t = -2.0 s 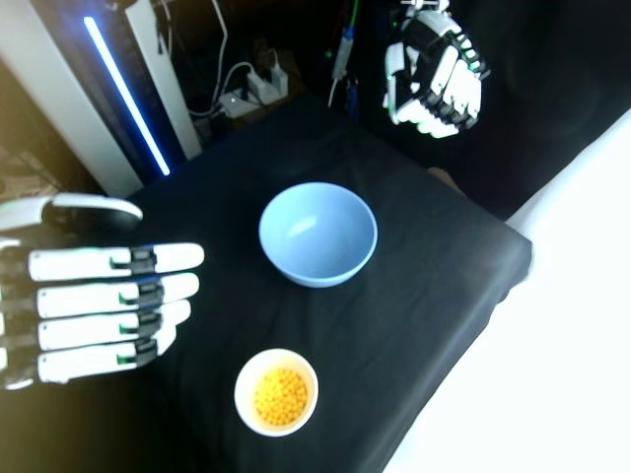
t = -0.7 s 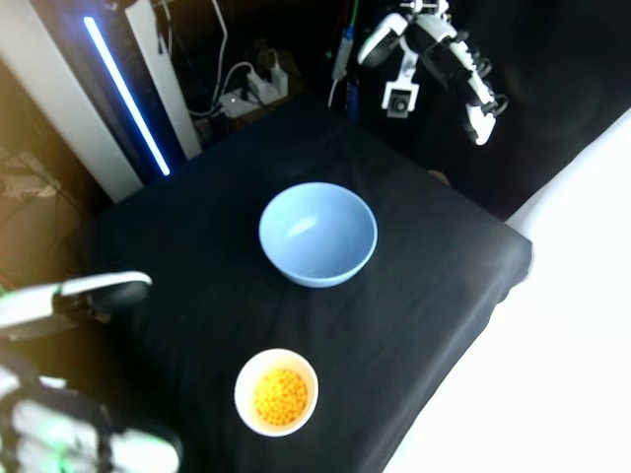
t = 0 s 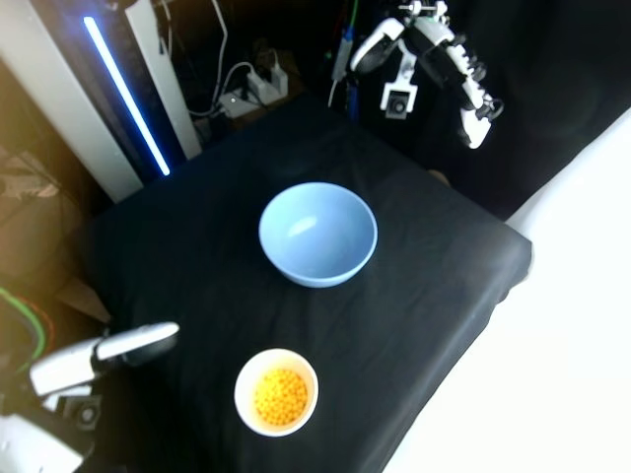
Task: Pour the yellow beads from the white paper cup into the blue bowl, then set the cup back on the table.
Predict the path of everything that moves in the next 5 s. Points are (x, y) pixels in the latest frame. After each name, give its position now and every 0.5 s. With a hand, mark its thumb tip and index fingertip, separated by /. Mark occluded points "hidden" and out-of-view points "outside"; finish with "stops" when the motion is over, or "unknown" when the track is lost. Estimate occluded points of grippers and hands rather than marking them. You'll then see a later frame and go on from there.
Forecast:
left robot hand: (177, 329)/(189, 471) (184, 343)/(215, 471) (200, 353)/(246, 471) (215, 353)/(271, 471) (232, 344)/(293, 471) (246, 339)/(310, 471) (260, 335)/(326, 471) (266, 329)/(335, 467) (272, 331)/(335, 439) (274, 338)/(329, 426) (276, 341)/(320, 424)

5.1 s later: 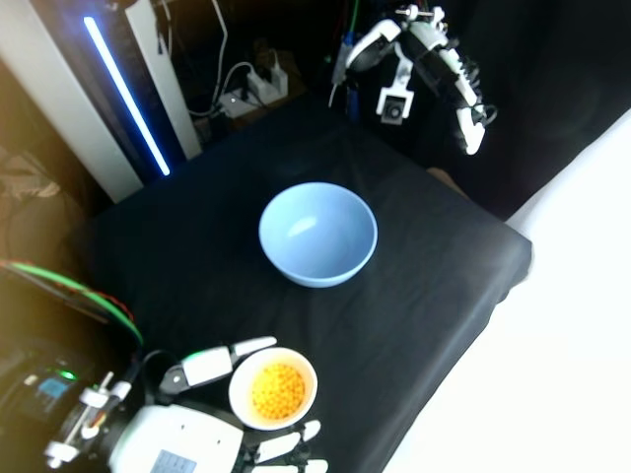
white paper cup: (273, 388) (274, 387) (275, 383) (274, 361) (274, 338) (273, 317) (273, 299) (273, 281) (284, 270) (293, 270) (291, 273)
yellow beads: (277, 391) (277, 386) (277, 383) (275, 367) (273, 350) (271, 337) hidden hidden hidden hidden hidden
left robot hand: (276, 341)/(318, 424) (277, 337)/(317, 419) (277, 333)/(317, 415) (270, 318)/(316, 392) (262, 302)/(314, 370) (256, 287)/(313, 348) (254, 273)/(316, 328) (251, 258)/(319, 308) (261, 247)/(332, 287) (266, 242)/(341, 273) (270, 244)/(339, 258)
right robot hand: (347, 67)/(470, 153) (343, 67)/(474, 153) (344, 69)/(464, 156) (342, 72)/(460, 159) (341, 75)/(456, 161) (339, 77)/(453, 163) (339, 78)/(456, 161) (339, 79)/(458, 160) (335, 82)/(459, 159) (331, 85)/(459, 162) (331, 87)/(460, 165)

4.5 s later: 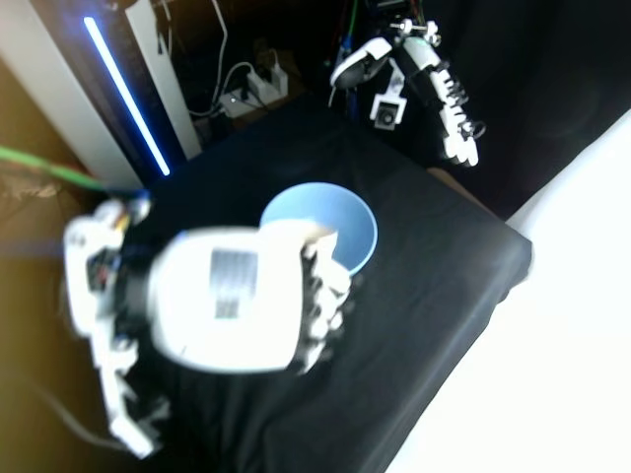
white paper cup: (293, 270) (291, 273) (290, 276) (291, 269) (292, 255) (298, 248) stops
left robot hand: (266, 242)/(341, 273) (270, 244)/(339, 258) (273, 246)/(337, 242) (278, 247)/(338, 235) (277, 264)/(341, 229) (278, 270)/(348, 226) (279, 275)/(351, 225) (279, 276)/(350, 224) (279, 277)/(350, 222) stops
right robot hand: (331, 85)/(459, 162) (331, 87)/(460, 165) (331, 90)/(461, 169) (331, 90)/(461, 170) (332, 90)/(461, 170) (331, 92)/(459, 173) (329, 94)/(456, 174) (329, 96)/(455, 175) stops

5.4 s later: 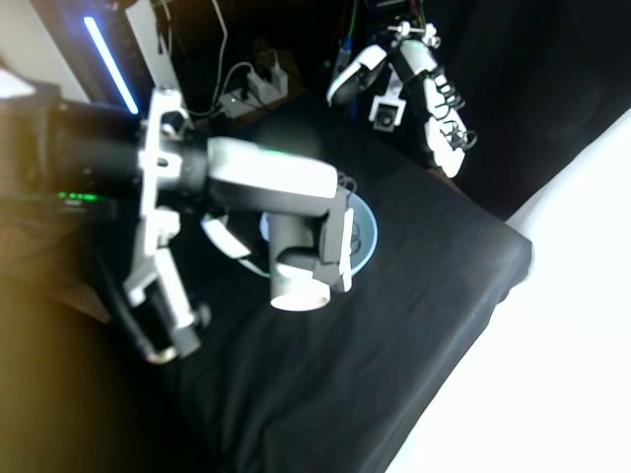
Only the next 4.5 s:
white paper cup: (299, 250) (264, 293) (231, 333) (203, 341) (174, 363) (187, 362) (200, 354) (200, 356) (202, 358) (205, 359)
left robot hand: (277, 278)/(350, 219) (228, 286)/(320, 272) (191, 291)/(288, 336) (189, 300)/(254, 379) (175, 316)/(234, 397) (200, 318)/(243, 392) (214, 313)/(252, 382) (215, 315)/(249, 383) (213, 314)/(256, 397) (212, 311)/(266, 415)

